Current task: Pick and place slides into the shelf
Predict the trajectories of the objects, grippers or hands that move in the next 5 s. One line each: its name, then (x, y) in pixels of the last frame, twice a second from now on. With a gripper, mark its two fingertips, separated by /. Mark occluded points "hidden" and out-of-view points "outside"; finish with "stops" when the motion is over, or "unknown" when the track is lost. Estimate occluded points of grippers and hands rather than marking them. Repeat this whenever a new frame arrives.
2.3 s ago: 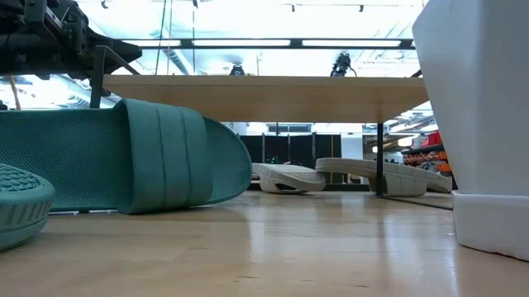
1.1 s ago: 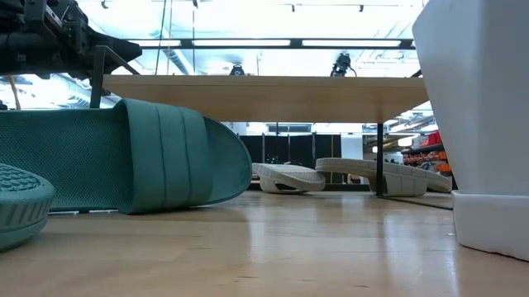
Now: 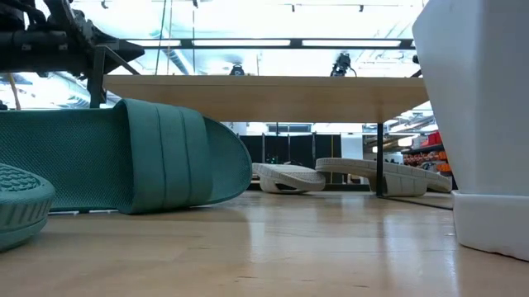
robot's left gripper: (144, 52)/(143, 50) (134, 20)/(134, 14) (160, 6)/outside outside outside (177, 11)/(179, 4) (180, 20)/(182, 13) stops
robot's right gripper: (410, 48)/(409, 50) (411, 26)/(410, 30) (401, 21)/(402, 25) (399, 56)/(402, 57) (423, 101)/(425, 102) (432, 112)/(435, 113) (446, 127)/(447, 129) (440, 136)/(441, 138) (407, 145)/(419, 149) (409, 146)/(422, 148) (382, 140)/(396, 144)

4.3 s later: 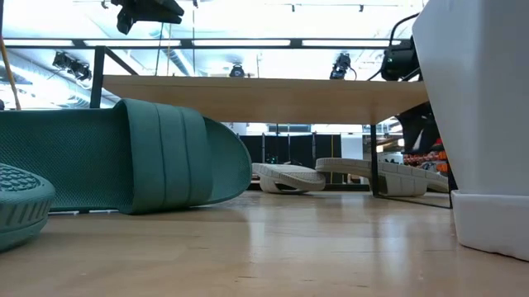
robot's left gripper: (180, 20)/(183, 13) (180, 20)/(183, 13) (180, 21)/(182, 14) (179, 22)/(182, 15) (178, 24)/(181, 17) (178, 26)/(180, 19) (176, 28)/(179, 21) (176, 29)/(179, 22) (176, 28)/(179, 22) (176, 29)/(179, 22) (179, 34)/(182, 28)
robot's right gripper: (404, 145)/(418, 148) (395, 141)/(409, 145) (373, 154)/(388, 158) (369, 156)/(383, 161) (373, 149)/(387, 152) (401, 161)/(416, 162) (403, 160)/(419, 162) (402, 163)/(421, 165) (398, 166)/(417, 169) (395, 164)/(413, 169) (394, 162)/(409, 167)

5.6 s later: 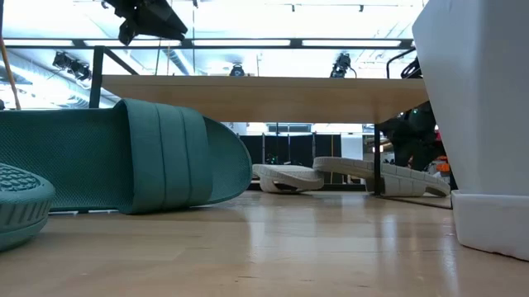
white slide sandal: (382, 176) (381, 174) (380, 171) (379, 169) (378, 176) (379, 172) (371, 173) stops
robot's right gripper: (395, 167)/(409, 172) (396, 177)/(408, 180) (398, 181)/(400, 181) (399, 170)/(400, 170) (393, 161)/(393, 161) (395, 172)/(395, 172) (402, 162)/(402, 162) (374, 127)/(375, 127) (388, 142)/(402, 149) (394, 146)/(421, 155) (386, 157)/(414, 169)

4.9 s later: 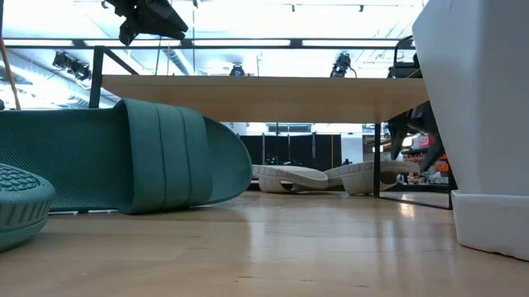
white slide sandal: (369, 176) (369, 177) (366, 143) (364, 99) (361, 56) (344, 24) hidden hidden hidden hidden hidden
robot's left gripper: (183, 36)/(186, 29) (183, 36)/(186, 29) (183, 36)/(186, 29) (183, 36)/(186, 29) (183, 36)/(186, 29) (185, 33)/(188, 26) outside outside outside outside outside
robot's right gripper: (389, 154)/(417, 166) (383, 160)/(404, 174) (387, 149)/(391, 152) (377, 99)/(379, 102) (379, 23)/(381, 25) outside outside outside outside outside outside

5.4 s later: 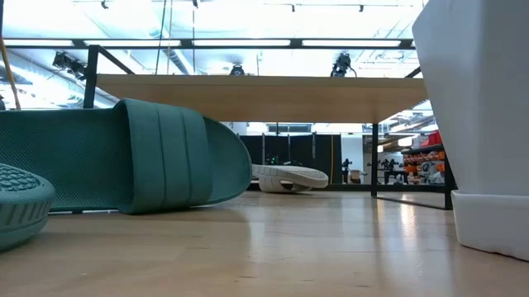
white slide sandal: hidden hidden hidden (314, 5) (326, 10) (359, 22) (365, 32) (363, 41) (361, 51) (361, 59) (360, 64)
robot's left gripper: outside outside outside outside outside outside outside outside (367, 13)/(366, 19) (368, 19)/(366, 25) (367, 30)/(365, 36)

